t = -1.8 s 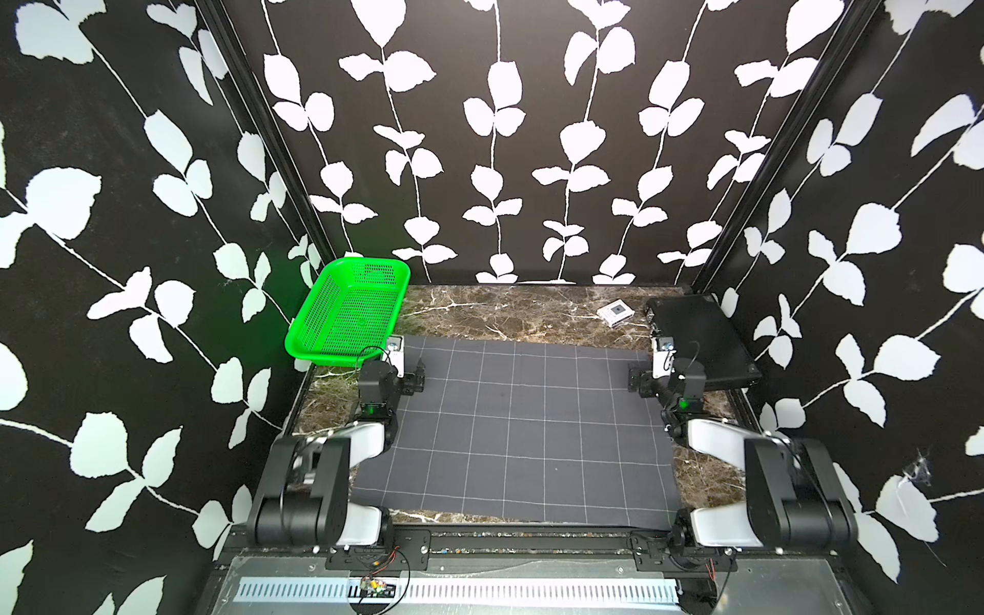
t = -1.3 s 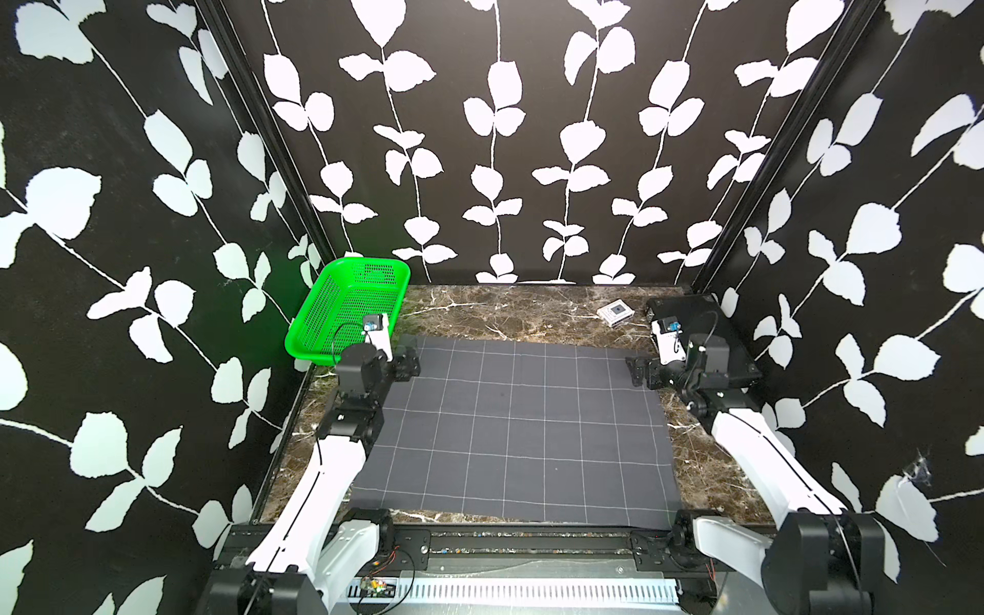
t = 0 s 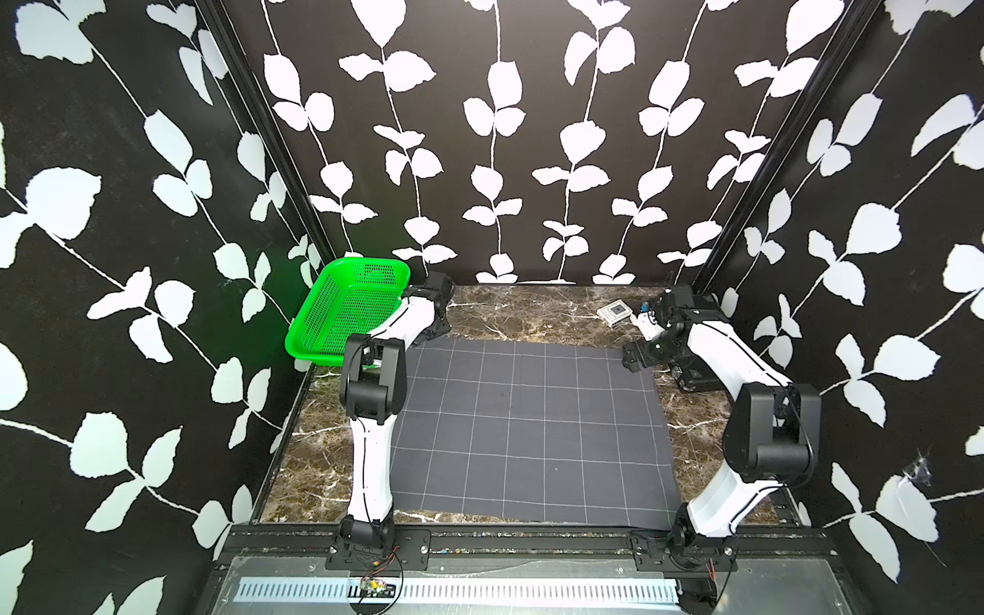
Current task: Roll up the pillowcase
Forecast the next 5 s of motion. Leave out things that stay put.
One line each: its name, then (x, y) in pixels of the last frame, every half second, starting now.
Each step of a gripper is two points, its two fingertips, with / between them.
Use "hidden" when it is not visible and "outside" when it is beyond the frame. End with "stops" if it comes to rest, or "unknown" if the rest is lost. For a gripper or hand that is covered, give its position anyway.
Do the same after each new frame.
robot's right gripper: (624, 362)/(656, 356) (620, 357)/(651, 351) (616, 357)/(646, 350) stops

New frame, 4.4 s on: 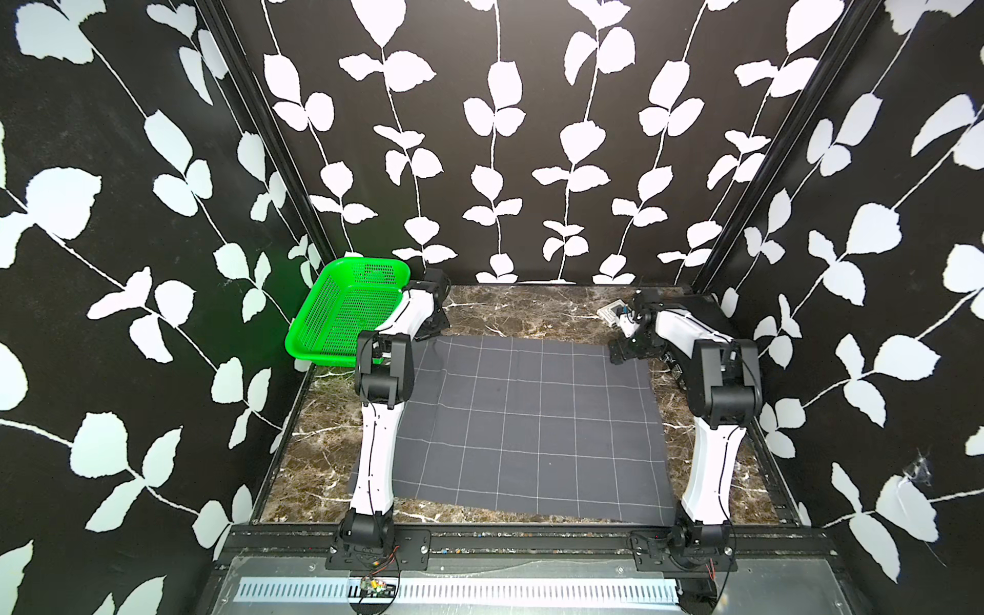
gray checked pillowcase: (518, 421) (518, 420) (518, 420) (518, 420) (518, 418) (518, 415) (525, 393) (528, 391) (525, 408) (524, 409) (527, 391)
robot's left gripper: (427, 336)/(427, 336) (428, 336)/(428, 336) (426, 336)/(426, 336) (426, 336)/(426, 336) (427, 335)/(427, 335) (427, 328)/(427, 328) (427, 282)/(427, 282) (412, 318)/(412, 318) (407, 373)/(407, 373) (408, 379)/(408, 379) (421, 301)/(421, 301)
robot's right gripper: (612, 359)/(639, 355) (614, 354)/(641, 350) (616, 350)/(642, 349) (620, 345)/(642, 345) (628, 345)/(632, 345) (635, 333)/(635, 333) (659, 306)/(659, 306) (670, 343)/(670, 343) (665, 406)/(665, 406) (663, 423)/(663, 423) (663, 355)/(663, 355)

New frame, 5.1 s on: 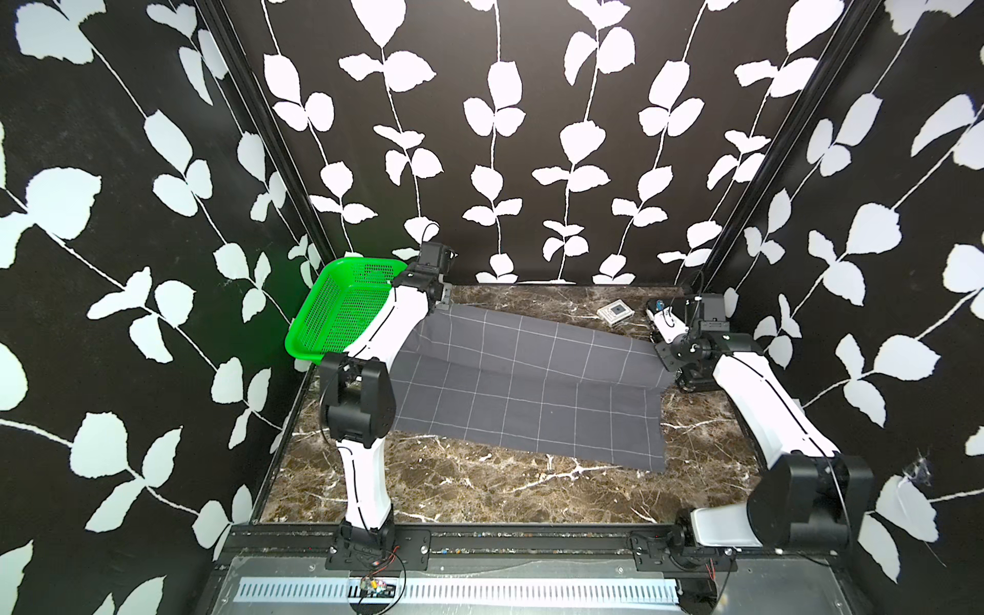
gray checked pillowcase: (527, 386) (526, 372) (525, 398) (524, 405) stops
robot's left gripper: (426, 294)/(426, 294) (425, 273)/(425, 273) (417, 326)/(417, 326) (413, 366)/(413, 366) (409, 378)/(409, 378) (410, 393)/(410, 393) (407, 403)/(411, 404) (401, 406)/(413, 408) (380, 406)/(399, 407) (397, 408)/(414, 407) (398, 397)/(415, 396)
robot's right gripper: (666, 346)/(666, 346) (664, 316)/(664, 316) (662, 374)/(662, 374) (657, 409)/(657, 409) (661, 417)/(661, 417) (655, 436)/(655, 436) (650, 443)/(651, 441) (651, 455)/(658, 446) (654, 450)/(665, 435) stops

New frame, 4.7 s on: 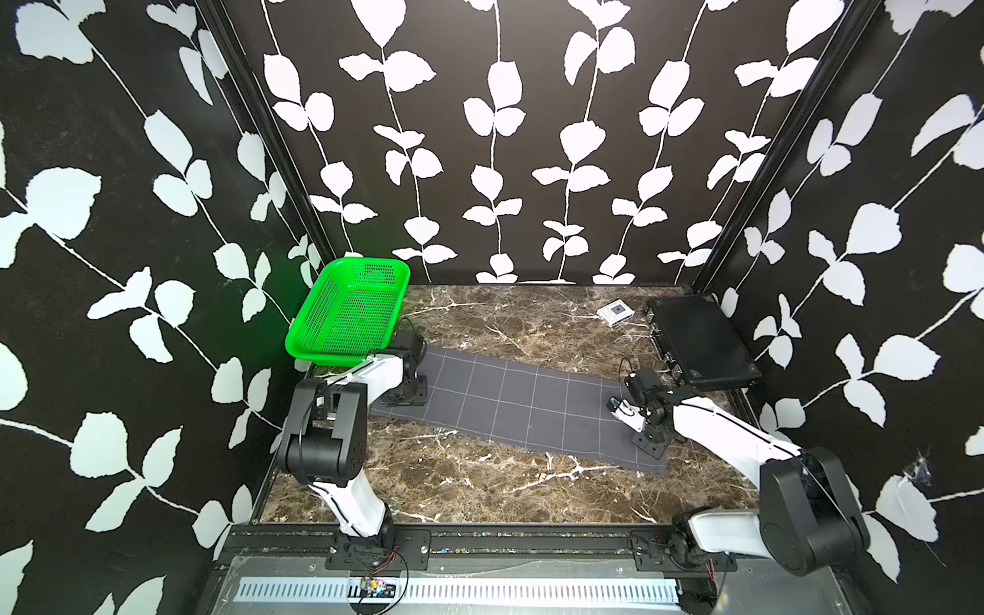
gray checked pillowcase: (523, 407) (521, 406) (521, 404) (530, 396) (523, 393) (517, 392) (514, 392) (514, 392) (514, 392) (512, 390) (504, 385)
robot's left gripper: (399, 402)/(416, 401) (403, 386)/(423, 385) (440, 384)/(459, 383) (451, 359)/(469, 360) (454, 329)/(470, 331) (459, 323)/(475, 325) (476, 318)/(500, 326) (482, 366)/(511, 382) (497, 410)/(523, 439) (509, 431)/(530, 467) (501, 441)/(521, 478)
robot's right gripper: (647, 448)/(658, 433) (640, 432)/(654, 416) (621, 425)/(634, 409) (615, 435)/(626, 418) (585, 452)/(593, 429) (565, 459)/(568, 435) (611, 488)/(602, 457) (603, 482)/(593, 459) (598, 474)/(598, 474) (592, 461)/(592, 461) (572, 445)/(572, 445)

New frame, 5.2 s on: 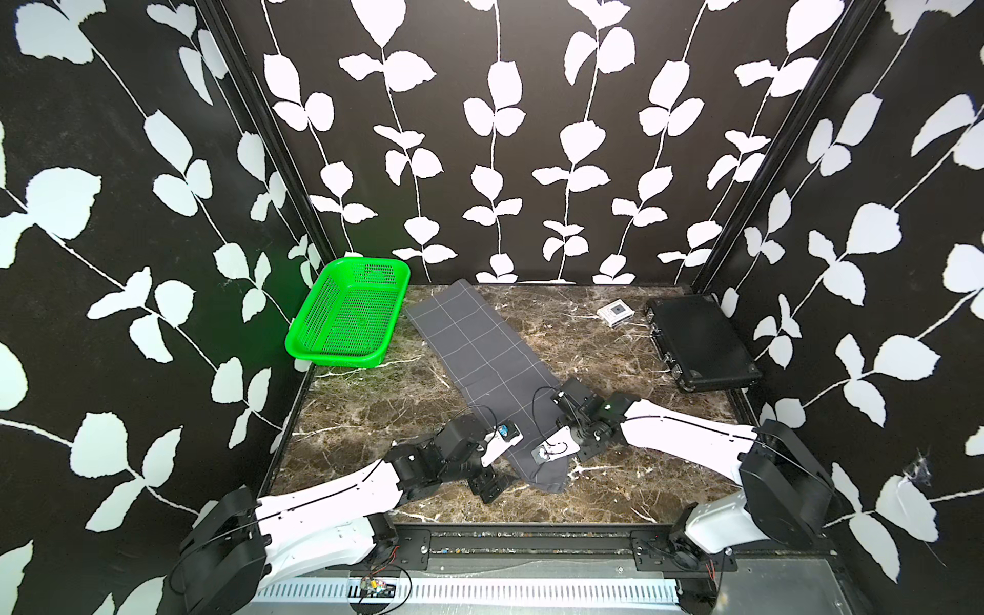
gray checked pillowcase: (501, 383) (497, 378) (494, 375) (491, 371) (489, 371) (489, 371) (489, 372) (488, 373) (487, 374) (484, 375) (478, 378)
robot's left gripper: (497, 443)/(517, 479) (486, 438)/(510, 471) (476, 432)/(503, 459) (470, 439)/(498, 464) (475, 440)/(502, 465) (479, 432)/(497, 446) (480, 436)/(485, 438) (465, 454)/(470, 455) (461, 439)/(476, 442) (470, 432)/(484, 435) (462, 447)/(476, 448)
robot's right gripper: (566, 441)/(566, 441) (552, 431)/(551, 429) (538, 434)/(536, 429) (521, 434)/(520, 422) (517, 427)/(518, 414) (521, 418)/(522, 404) (548, 420)/(551, 406) (551, 424)/(553, 411) (544, 424)/(544, 411) (542, 421)/(543, 405) (530, 457)/(527, 436)

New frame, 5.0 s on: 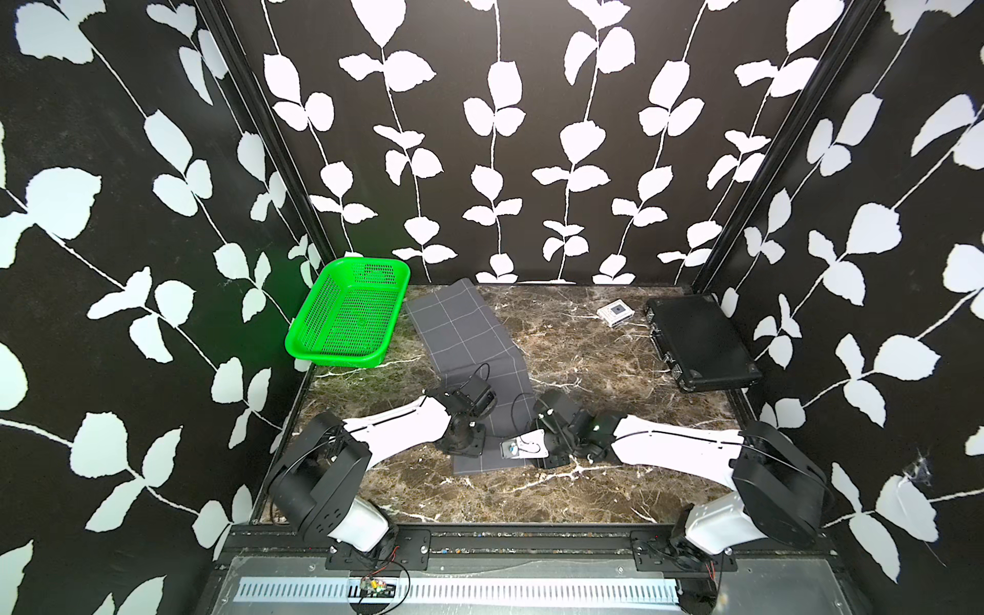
gray checked pillowcase: (478, 378) (474, 383) (474, 384) (480, 397) (478, 402) (476, 399) (473, 395) (471, 390) stops
robot's left gripper: (461, 448)/(475, 450) (447, 463)/(462, 463) (437, 463)/(459, 463) (440, 450)/(466, 453) (458, 443)/(480, 448) (449, 433)/(471, 436) (424, 411)/(448, 412) (414, 422)/(439, 422) (419, 450)/(448, 447) (421, 445)/(446, 444) (416, 454)/(436, 454)
robot's right gripper: (528, 459)/(524, 437) (514, 489)/(508, 467) (505, 484)/(502, 474) (519, 501)/(519, 501) (513, 497)/(513, 497) (505, 481)/(504, 480) (493, 464)/(493, 464) (488, 449)/(487, 449) (486, 439)/(485, 434) (502, 433)/(502, 425) (517, 436)/(518, 430)

